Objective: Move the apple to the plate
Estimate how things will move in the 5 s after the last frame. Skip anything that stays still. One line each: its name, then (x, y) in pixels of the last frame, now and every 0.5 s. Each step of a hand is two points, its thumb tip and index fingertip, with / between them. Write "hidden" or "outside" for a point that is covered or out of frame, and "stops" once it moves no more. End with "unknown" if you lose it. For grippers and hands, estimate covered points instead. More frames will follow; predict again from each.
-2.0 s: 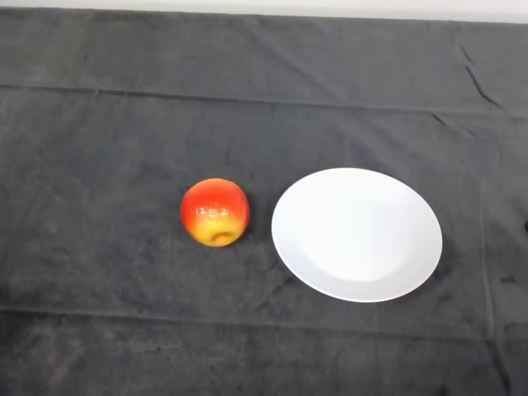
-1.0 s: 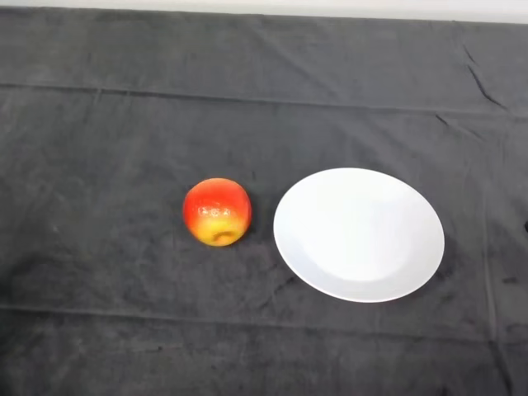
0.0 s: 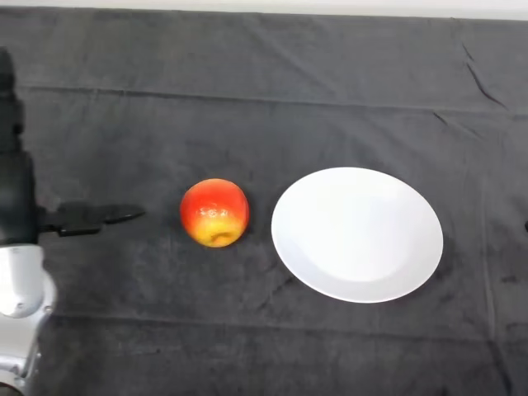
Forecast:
red and yellow apple: (214, 212) (214, 212) (214, 212) (214, 212) (226, 215) (232, 193) (252, 186) (294, 200) (322, 221) (336, 221) (341, 229)
left black robot hand: (144, 212)/(3, 49) (208, 236)/(109, 64) (233, 269)/(159, 110) (250, 265)/(190, 110) (261, 252)/(252, 173) (269, 231)/(259, 154) (284, 224)/(280, 145) (320, 243)/(329, 161) (344, 266)/(362, 186) (356, 268)/(379, 186) (358, 276)/(377, 158)

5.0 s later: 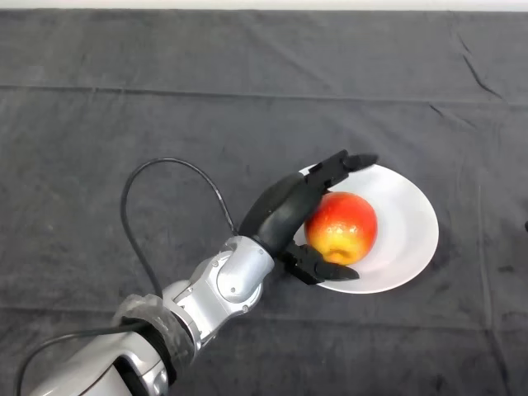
left black robot hand: (358, 276)/(377, 158) (360, 285)/(370, 126) (323, 262)/(319, 97) (264, 196)/(215, 15) (191, 186)/(65, 11) (116, 170)/(0, 12) (53, 153)/(0, 17) outside outside outside outside

